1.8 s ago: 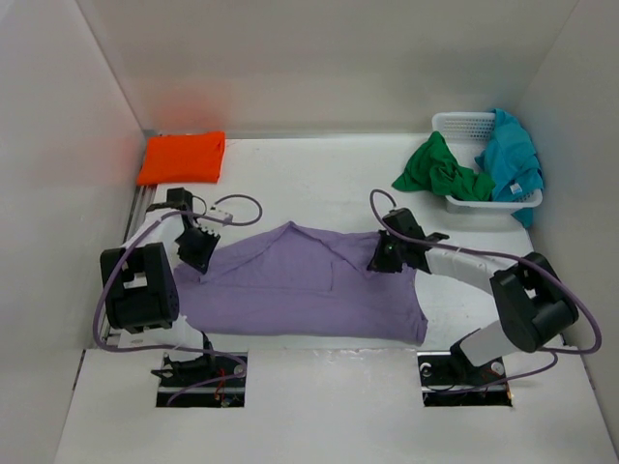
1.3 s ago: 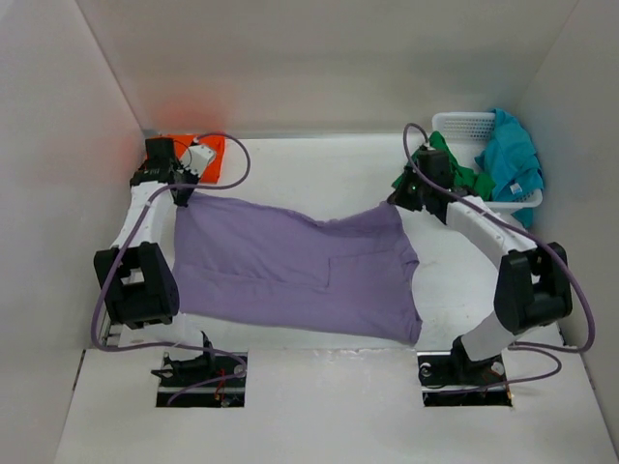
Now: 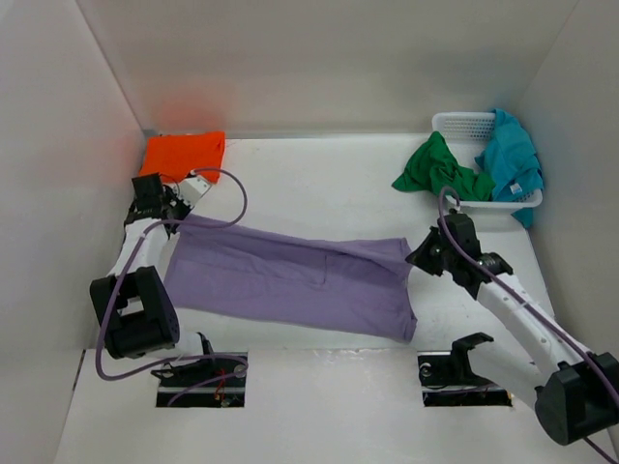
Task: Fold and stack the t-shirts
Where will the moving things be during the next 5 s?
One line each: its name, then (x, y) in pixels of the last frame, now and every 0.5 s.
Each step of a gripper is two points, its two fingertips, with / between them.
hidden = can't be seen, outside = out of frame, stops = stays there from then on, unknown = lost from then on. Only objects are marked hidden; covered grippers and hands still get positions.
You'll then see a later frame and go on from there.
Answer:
purple t-shirt: (293, 279) (294, 283) (295, 285) (295, 285) (295, 282) (295, 273) (295, 264) stops
robot's left gripper: (171, 214)/(174, 217) (177, 243)/(180, 246) (173, 251)/(180, 258) (161, 214)/(178, 225) (186, 231)/(193, 236) (172, 226)/(188, 232) (156, 192)/(179, 206) (178, 255)/(194, 270) (181, 246)/(198, 260) (226, 222)/(240, 239) (278, 225)/(286, 246)
robot's right gripper: (407, 258)/(407, 258) (404, 284)/(404, 284) (401, 293)/(406, 296) (404, 260)/(420, 270) (404, 245)/(404, 245) (401, 219)/(405, 220) (408, 224)/(418, 227) (353, 234)/(364, 235) (353, 234)/(355, 234) (343, 252)/(343, 252) (359, 270)/(365, 273)

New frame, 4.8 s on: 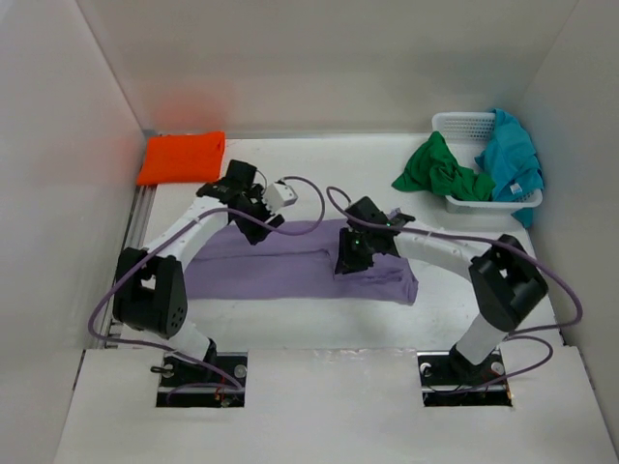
robot's left gripper: (253, 220)/(264, 238) (308, 235)/(311, 256) (341, 255)/(338, 276) (341, 264)/(335, 283) (336, 272)/(334, 276) (334, 268)/(333, 274) (339, 264)/(336, 277) (341, 270)/(341, 272) (336, 250)/(336, 253) (331, 267)/(330, 270) (313, 251)/(315, 270)
robot's right gripper: (337, 270)/(342, 271) (386, 270)/(390, 273) (402, 279)/(407, 282) (399, 285)/(404, 288) (399, 284)/(400, 285) (400, 284)/(400, 284) (400, 284)/(400, 284) (401, 283)/(401, 283) (401, 280)/(401, 280) (396, 294)/(396, 294) (405, 287)/(409, 290)

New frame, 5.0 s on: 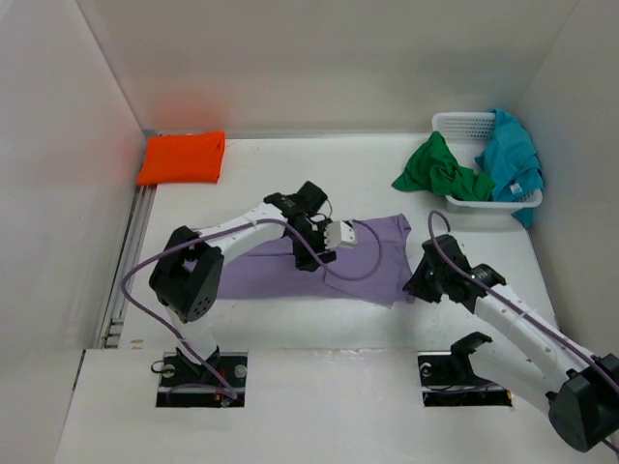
purple t-shirt: (295, 260) (295, 260) (294, 256) (289, 236) (287, 233) (284, 231) (274, 217) (273, 214) (274, 216) (281, 227) (282, 229)
robot's left gripper: (313, 251)/(314, 270) (199, 209)/(215, 222) (162, 227)/(182, 238) (149, 237)/(170, 246) (152, 232)/(173, 242) (150, 234)/(171, 244) (160, 236)/(181, 246) (166, 239)/(184, 248) (185, 258)/(189, 260) (199, 293)/(204, 295) (190, 293)/(203, 297)
robot's right gripper: (405, 287)/(409, 290) (401, 226)/(408, 229) (397, 215)/(397, 215) (372, 169)/(385, 170) (401, 216)/(417, 223) (392, 214)/(392, 214) (369, 154)/(382, 159) (338, 199)/(355, 205) (282, 262)/(300, 266) (249, 316)/(268, 321) (246, 322)/(258, 328)

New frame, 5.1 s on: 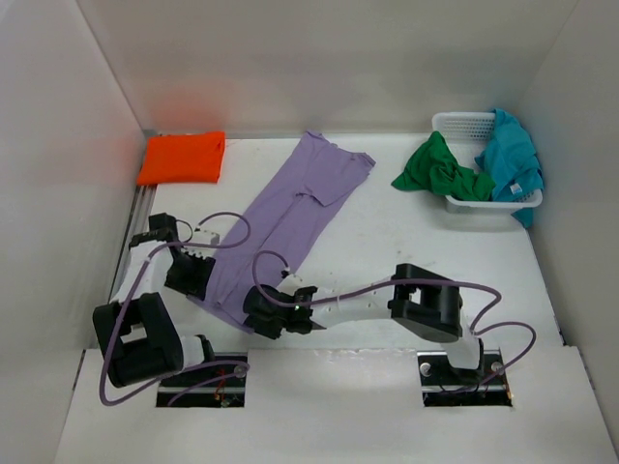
purple t-shirt: (282, 229) (288, 233) (305, 239) (313, 247) (313, 247) (313, 246) (313, 231) (314, 217) (315, 212) stops
robot's left gripper: (189, 292)/(203, 297) (174, 248)/(195, 264) (234, 290)/(222, 317) (257, 314)/(236, 332) (265, 325)/(249, 337) (260, 330)/(258, 332) (262, 288)/(261, 292) (271, 234)/(271, 237) (278, 212)/(278, 215) (262, 190)/(265, 197) (260, 227)/(261, 250)
robot's right gripper: (246, 322)/(256, 328) (280, 326)/(280, 326) (316, 346)/(316, 346) (337, 352)/(340, 353) (333, 347)/(341, 351) (331, 351)/(331, 351) (332, 306)/(332, 306) (345, 247)/(345, 247) (348, 225)/(348, 225) (367, 197)/(373, 201) (351, 240)/(364, 246)

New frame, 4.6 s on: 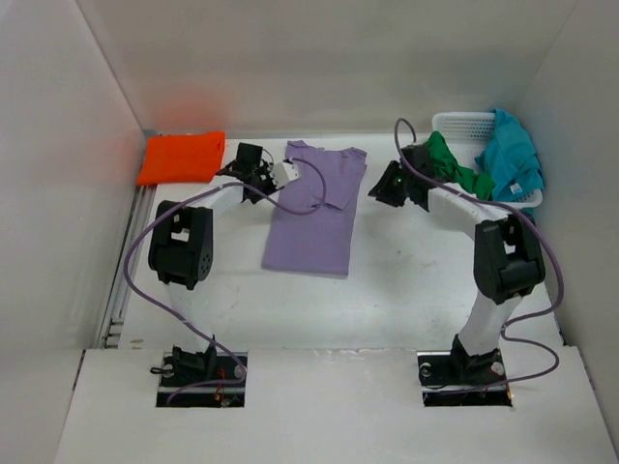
purple t-shirt: (315, 211) (315, 211) (315, 211) (315, 212) (312, 228) (315, 283) (312, 287) (313, 278) (313, 272) stops
robot's left gripper: (259, 186)/(262, 193) (262, 236)/(261, 258) (271, 255)/(268, 271) (270, 260)/(269, 263) (266, 276)/(265, 280) (253, 312)/(253, 317) (267, 258)/(268, 261) (283, 232)/(284, 235) (255, 198)/(266, 211) (270, 207)/(283, 223) (248, 221)/(266, 233)
robot's right gripper: (369, 194)/(375, 197) (349, 247)/(363, 252) (334, 267)/(347, 274) (338, 272)/(344, 275) (340, 289)/(340, 289) (340, 351)/(340, 351) (361, 281)/(361, 281) (371, 256)/(371, 256) (380, 226)/(383, 229) (353, 240)/(354, 240) (343, 246)/(351, 248)

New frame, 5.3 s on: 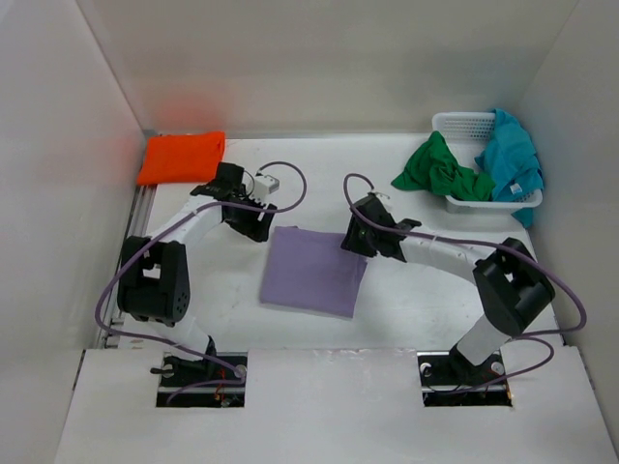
purple t-shirt: (313, 272) (313, 272) (313, 272) (312, 272) (290, 235) (255, 179) (215, 150) (191, 147) (188, 151) stops
robot's left gripper: (250, 228)/(267, 238) (255, 242)/(272, 248) (266, 262)/(281, 266) (288, 272)/(291, 272) (265, 209)/(268, 210) (232, 155)/(236, 156) (183, 119)/(187, 121) (153, 132)/(166, 137) (142, 134)/(165, 145) (211, 167)/(235, 181) (243, 182)/(265, 198)
robot's right gripper: (343, 244)/(353, 247) (348, 240)/(366, 245) (343, 272)/(362, 279) (342, 274)/(359, 281) (370, 260)/(386, 270) (386, 265)/(401, 276) (388, 274)/(405, 284) (386, 280)/(404, 290) (381, 270)/(399, 279) (420, 245)/(441, 254) (459, 201)/(482, 214)

